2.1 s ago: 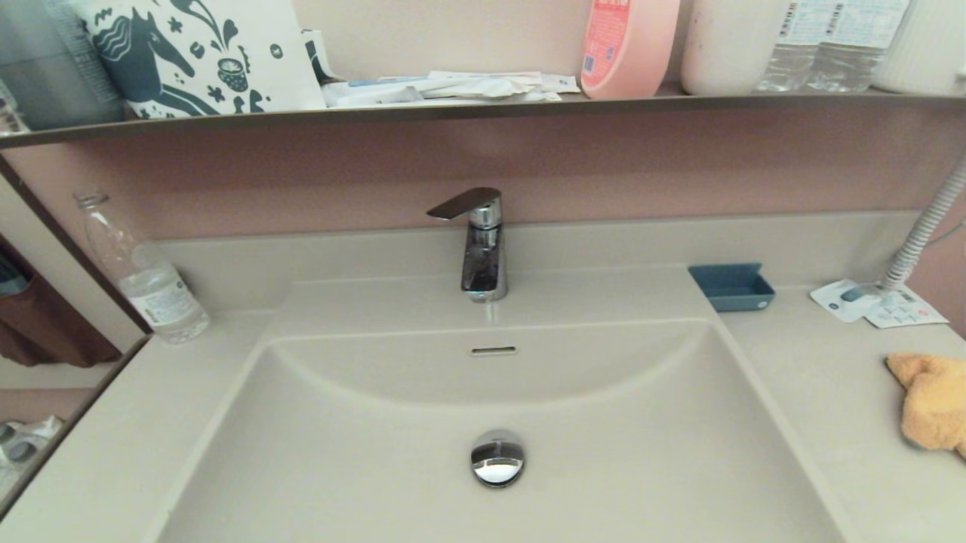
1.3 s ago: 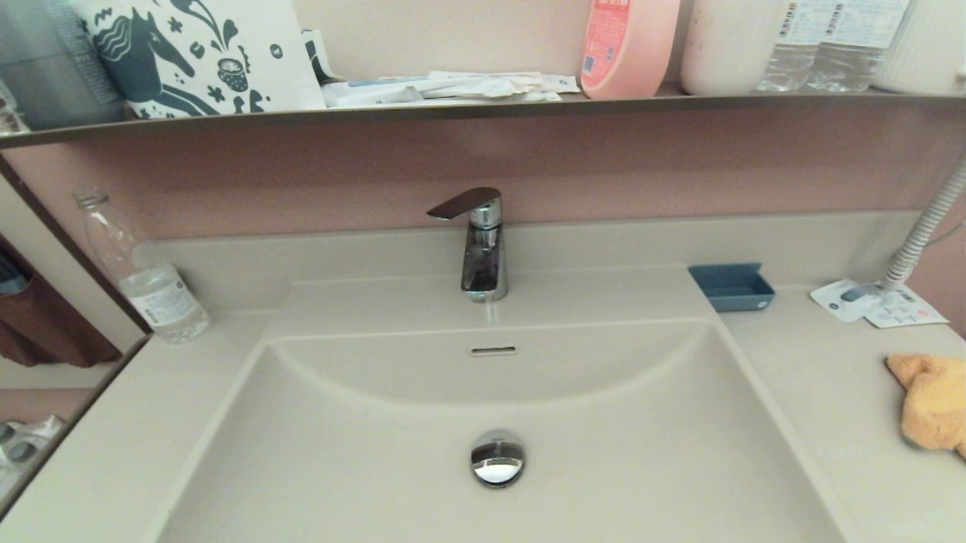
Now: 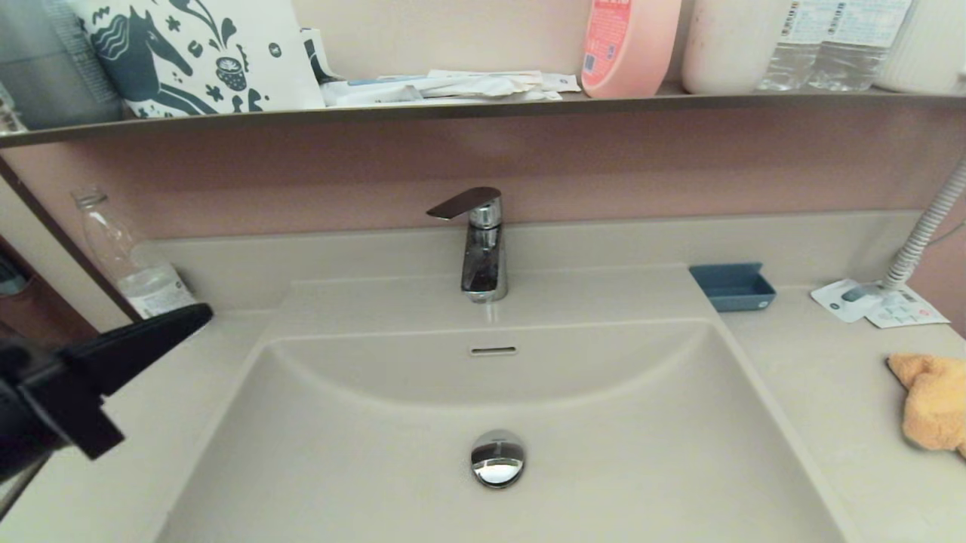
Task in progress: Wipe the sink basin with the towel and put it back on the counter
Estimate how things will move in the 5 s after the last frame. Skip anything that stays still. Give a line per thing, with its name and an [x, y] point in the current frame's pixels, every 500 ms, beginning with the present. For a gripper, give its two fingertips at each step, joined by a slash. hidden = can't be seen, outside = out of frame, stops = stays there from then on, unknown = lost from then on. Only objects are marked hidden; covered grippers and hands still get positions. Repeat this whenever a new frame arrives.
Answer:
robot's left gripper: [209, 317]/[210, 317] [376, 266]/[377, 266] [413, 234]/[414, 235] [423, 219]/[424, 219] [445, 229]/[447, 229] [469, 223]/[470, 223] [472, 194]/[473, 194] [466, 194]/[467, 194] [466, 183]/[467, 183] [465, 196]/[466, 196] [460, 213]/[461, 213]

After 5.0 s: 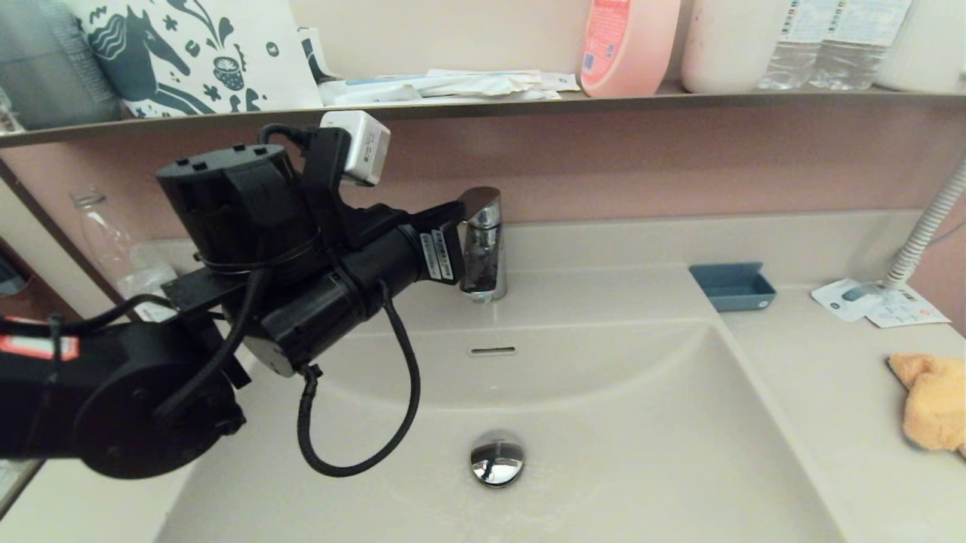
robot's left gripper: [460, 213]/[461, 213] [408, 249]/[410, 250] [210, 283]/[212, 283] outside outside outside stops

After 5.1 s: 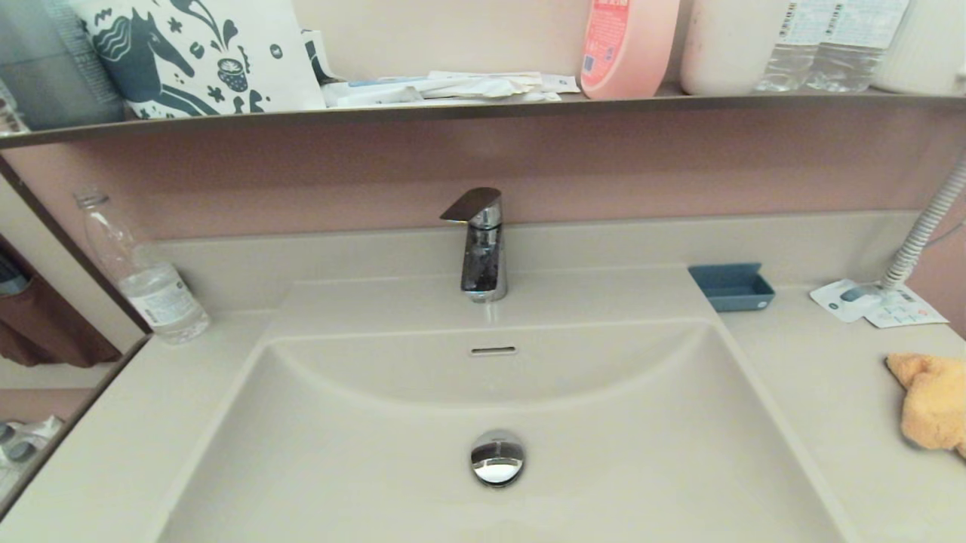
orange towel: [939, 401] [939, 401] [939, 401] [939, 401] [939, 402] [942, 402] [936, 377] [904, 321] [802, 367] [693, 450] [633, 479]
robot's right gripper: outside outside outside [945, 406]/outside [925, 415]/outside [945, 424]/outside outside outside [862, 296]/[864, 297] [663, 424]/[665, 424] [648, 477]/[651, 477]

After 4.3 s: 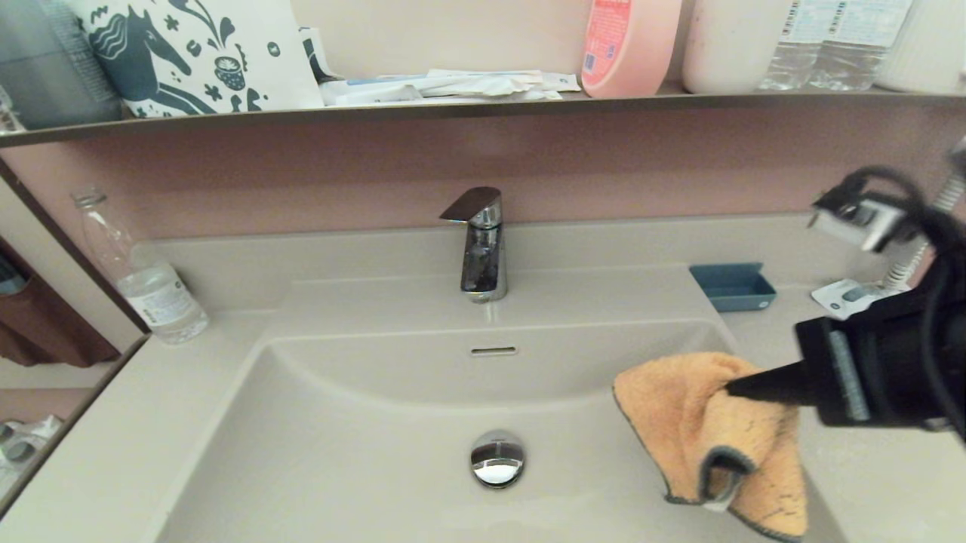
orange towel: [722, 436] [661, 466] [601, 495] [541, 516] [483, 504] [425, 491] [467, 479] [534, 467] [591, 465] [581, 522] [535, 498]
robot's right gripper: [726, 386]/[728, 386] [655, 456]/[658, 456] [611, 505]/[613, 504] [513, 541]/[516, 541] [425, 506]/[427, 505] [408, 463]/[410, 462] [461, 432]/[463, 431] [526, 427]/[528, 426] [608, 449]/[611, 448] [583, 523]/[585, 522] [474, 522]/[476, 521]

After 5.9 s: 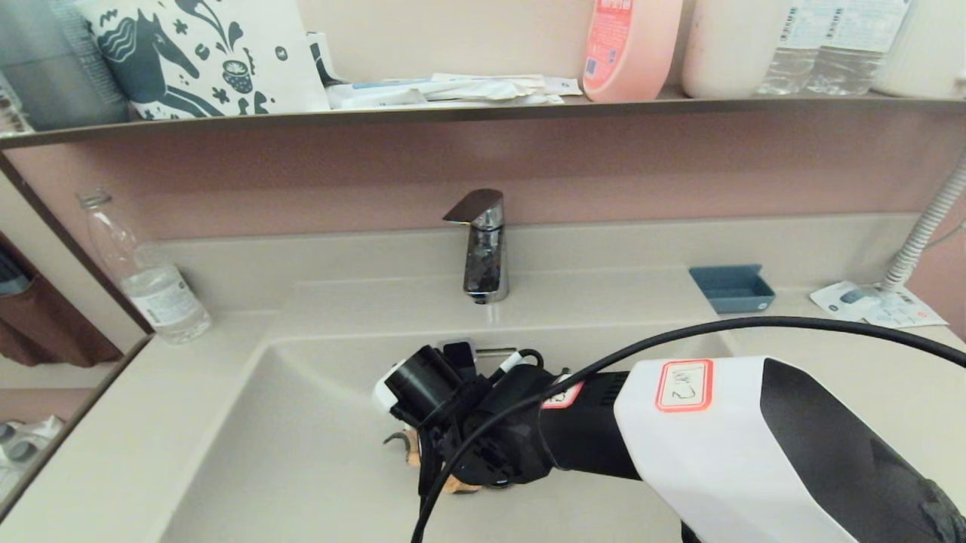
orange towel: [456, 457] [493, 475] [529, 493] [520, 511] [419, 529] [379, 527] [360, 529] [453, 502] [518, 517] [613, 454] [608, 406]
robot's right gripper: [480, 433]/[482, 433] [540, 425]/[542, 425] [604, 469]/[606, 469] [527, 518]/[529, 517] [431, 516]/[434, 515] [390, 505]/[392, 504] [360, 494]/[362, 493] [439, 462]/[441, 460] [501, 485]/[503, 483] [602, 422]/[604, 421] [656, 291]/[659, 291]

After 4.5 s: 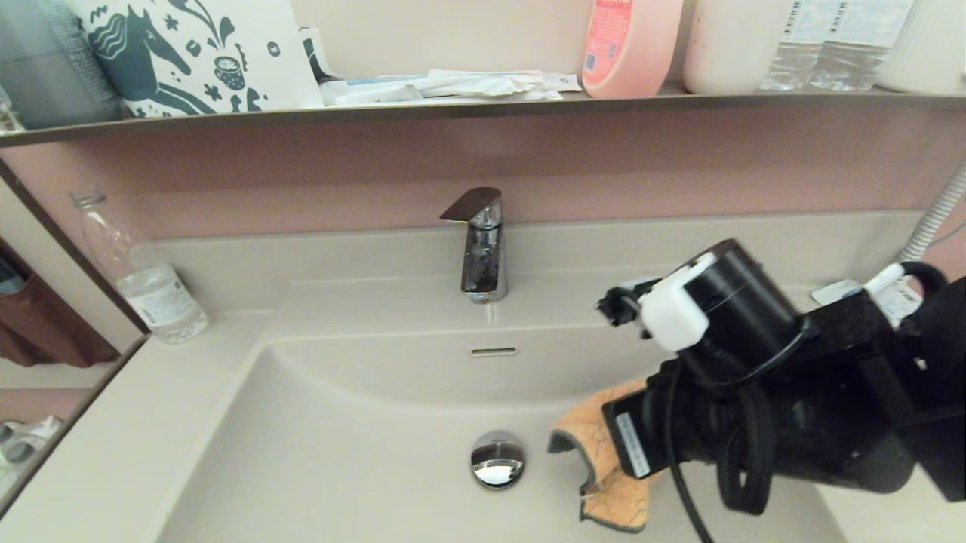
orange towel: [619, 449] [607, 403] [595, 356] [592, 316] [623, 308] [672, 307] [682, 306] [633, 305] [584, 305] [599, 305] [633, 303]
robot's right gripper: [612, 412]/[614, 411] [652, 286]/[655, 286] [579, 279]/[581, 279] [551, 295]/[553, 295] [602, 293]/[604, 293] [668, 291]/[670, 291] [685, 284]/[687, 284] [633, 270]/[635, 270] [559, 288]/[561, 288] [545, 295]/[547, 294] [624, 292]/[626, 292]

